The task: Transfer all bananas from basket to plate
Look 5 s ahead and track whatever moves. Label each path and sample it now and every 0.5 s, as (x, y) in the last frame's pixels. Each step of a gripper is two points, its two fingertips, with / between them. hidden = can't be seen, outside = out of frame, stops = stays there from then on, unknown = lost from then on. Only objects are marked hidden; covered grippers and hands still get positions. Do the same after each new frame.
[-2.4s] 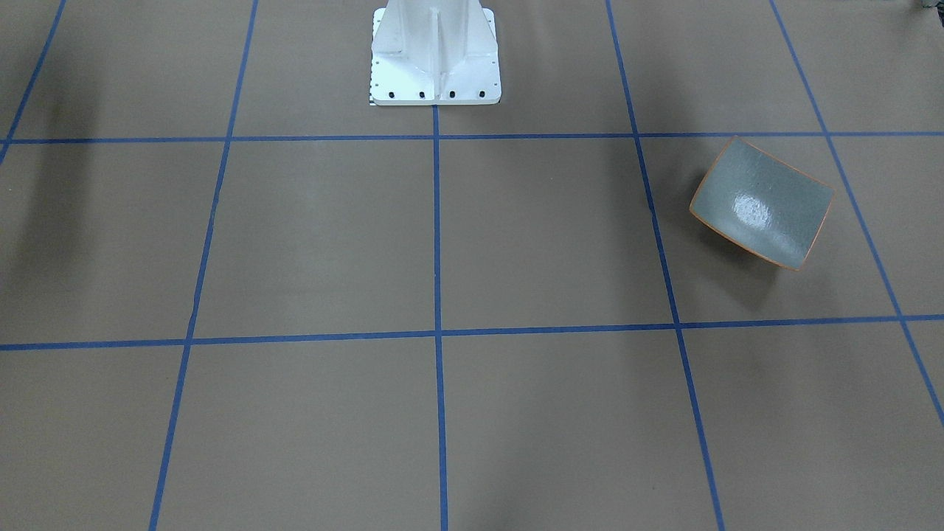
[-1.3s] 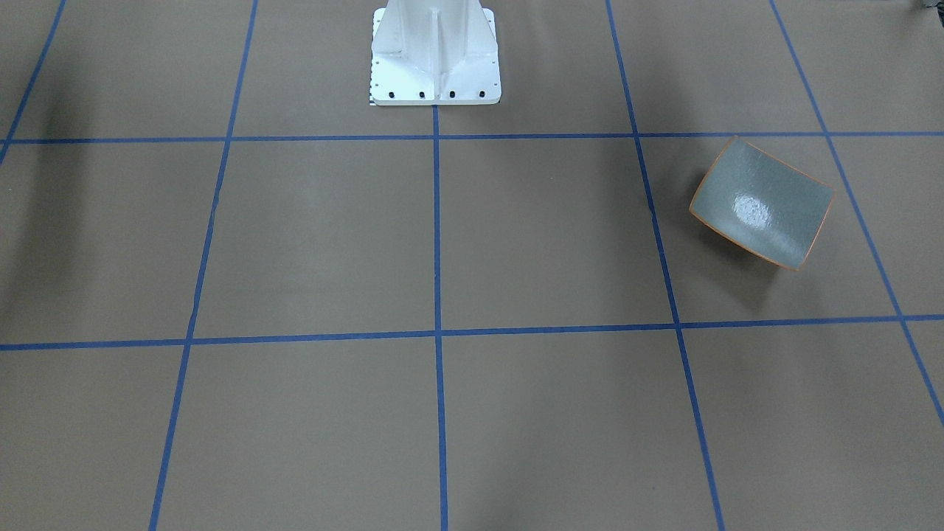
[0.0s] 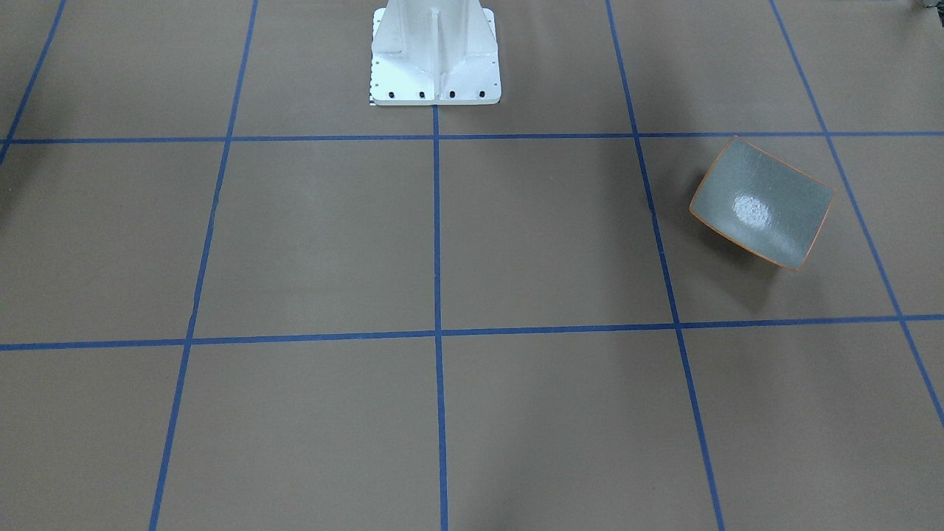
long straight yellow banana: hidden hidden hidden hidden hidden hidden hidden (51, 309) (199, 301) (331, 277) (454, 245)
robot's left gripper: outside outside outside outside outside outside outside outside (935, 215)/(872, 188) (728, 212)/(675, 184) (636, 212)/(596, 214)
robot's right gripper: outside outside outside outside outside outside outside (11, 252)/outside (195, 276)/(171, 282) (342, 262)/(319, 267) (451, 218)/(426, 228)

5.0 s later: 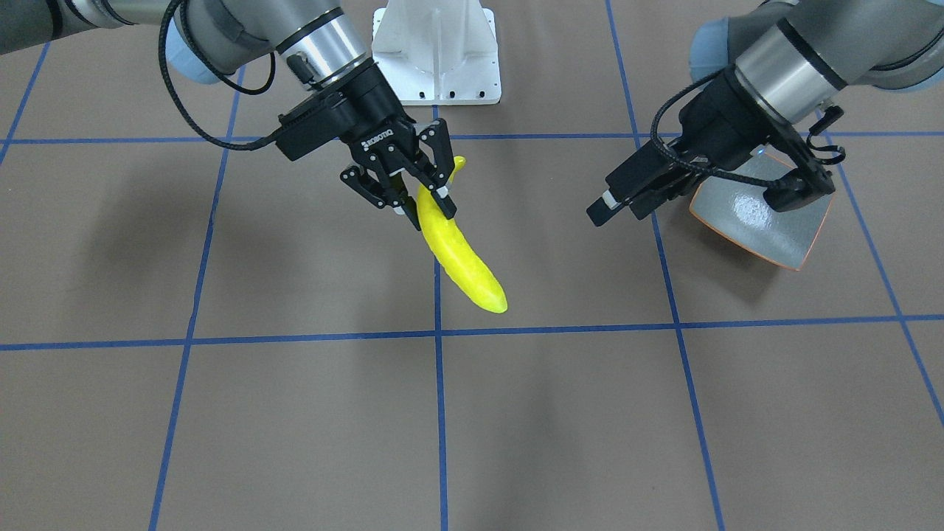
long straight yellow banana: (456, 245) (476, 225) (497, 205) (507, 194) (532, 197) (595, 208) (659, 218) (706, 224) (742, 226) (778, 228) (781, 223)
robot's left gripper: (635, 213)/(595, 215) (581, 233)/(554, 256) (539, 217)/(508, 237) (517, 211)/(493, 223) (511, 216)/(497, 223) (550, 233)/(539, 242) (647, 239)/(637, 246) (729, 224)/(716, 225) (779, 215)/(763, 213) (798, 223)/(780, 220) (806, 227)/(769, 219)
robot's right gripper: (452, 218)/(427, 227) (493, 176)/(467, 189) (505, 162)/(479, 177) (505, 162)/(480, 177) (512, 151)/(472, 175) (492, 144)/(434, 178) (384, 208)/(330, 228) (265, 251)/(207, 262) (121, 255)/(57, 269) outside outside

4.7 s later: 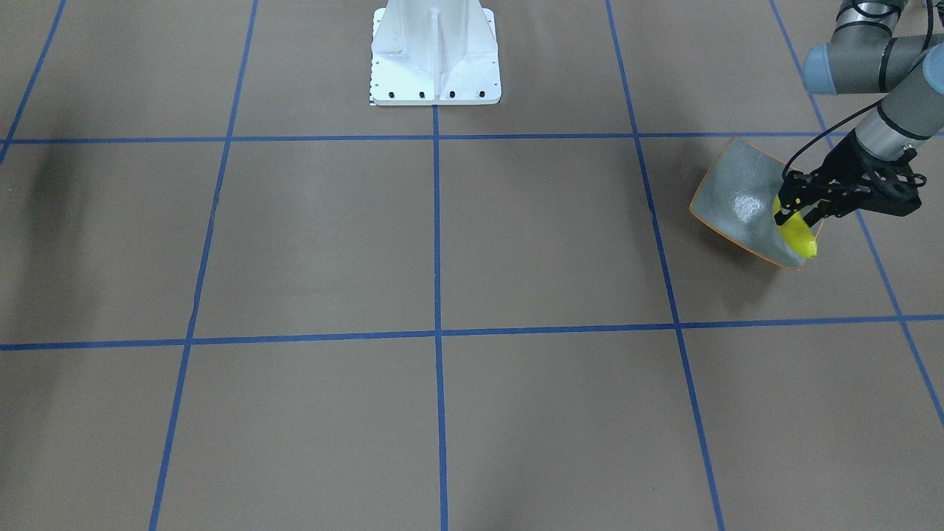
long straight yellow banana: (795, 229) (769, 218) (752, 211) stops
robot's left gripper: (800, 227)/(778, 222) (808, 223)/(762, 211) (806, 220)/(759, 205) (806, 217)/(759, 201) (807, 216)/(759, 200) (808, 216)/(761, 199) (808, 216)/(761, 200) (807, 217)/(760, 200) (807, 217)/(759, 200) (804, 218)/(757, 201) (785, 228)/(737, 208)

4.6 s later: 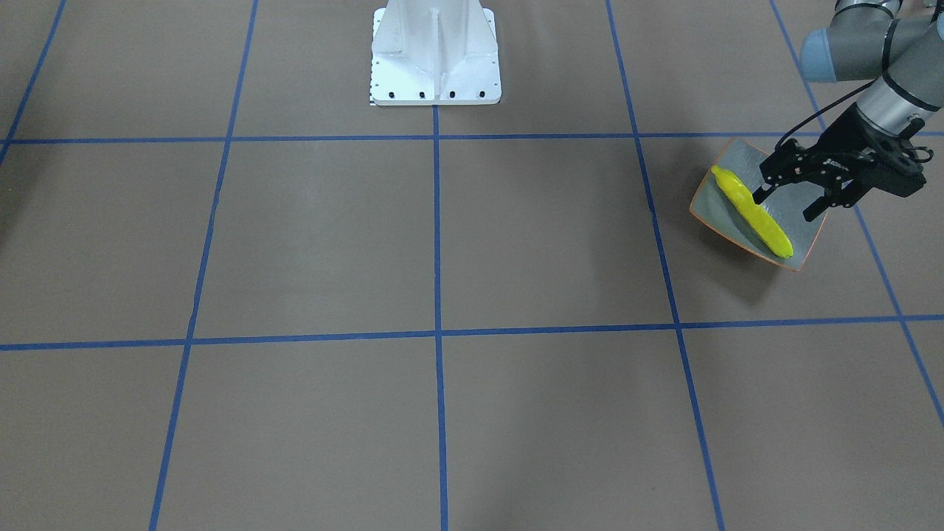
curved golden yellow banana: hidden hidden hidden (186, 277) (290, 244) (394, 211) (458, 189) (471, 184) (523, 190) (616, 207) (709, 224)
robot's left gripper: (803, 218)/(756, 202) (777, 230)/(730, 209) (697, 234)/(649, 202) (591, 204)/(545, 164) (522, 167)/(477, 122) (511, 159)/(467, 114) (509, 155)/(465, 109) (501, 151)/(464, 114) (494, 147)/(475, 129) (560, 166)/(541, 152) (693, 196)/(675, 188)
robot's right gripper: outside outside (41, 295)/(15, 296) (252, 300)/(227, 298) (391, 256)/(365, 256) (449, 209)/(424, 215) (476, 183)/(450, 191) (489, 173)/(462, 182) (497, 167)/(450, 184) (450, 191)/(397, 207) (342, 240)/(288, 239)

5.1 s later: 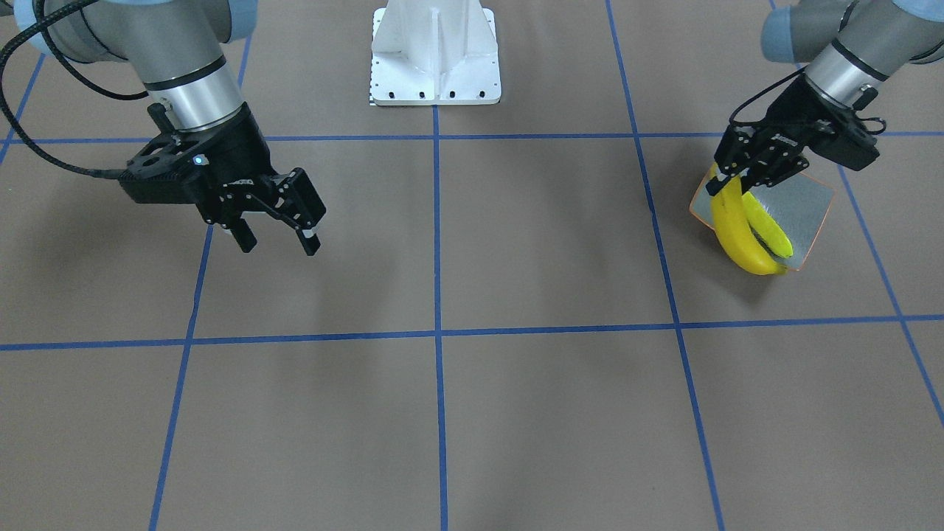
curved golden yellow banana: (736, 229) (750, 222) (764, 214) (771, 211) stops
robot's left gripper: (729, 199)/(711, 192) (808, 186)/(787, 182) (830, 181)/(784, 170) (809, 175)/(760, 156) (797, 177)/(749, 155) stops
robot's right gripper: (314, 251)/(257, 248) (185, 270)/(120, 269) (76, 263)/(4, 269) outside outside outside outside outside outside outside outside

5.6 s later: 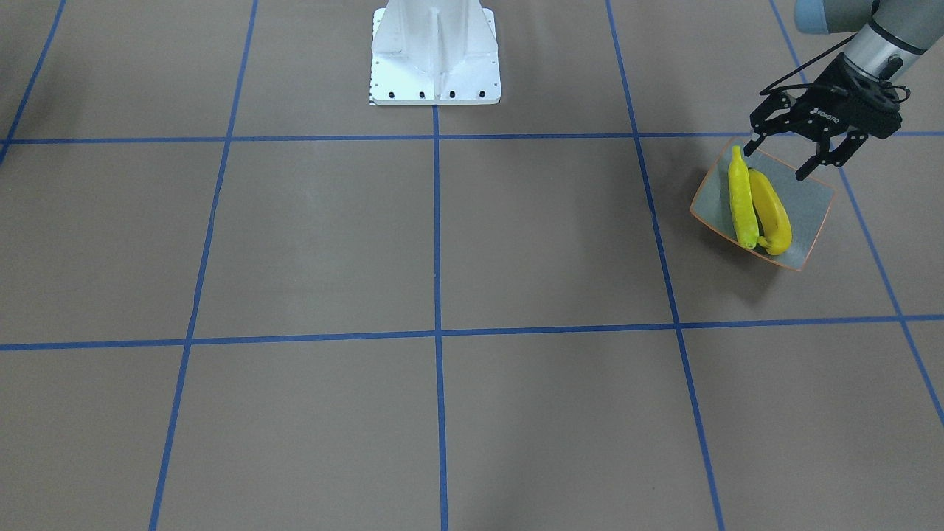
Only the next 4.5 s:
robot's left gripper: (795, 178)/(747, 156) (795, 179)/(746, 156) (794, 179)/(746, 156) (793, 179)/(745, 156) (793, 180)/(745, 157) (792, 181)/(744, 158) (793, 181)/(744, 158) (788, 182)/(740, 159) (773, 189)/(725, 165) (711, 212)/(665, 186)
robot's right gripper: outside outside outside outside outside outside outside outside outside (147, 311)/(126, 313)

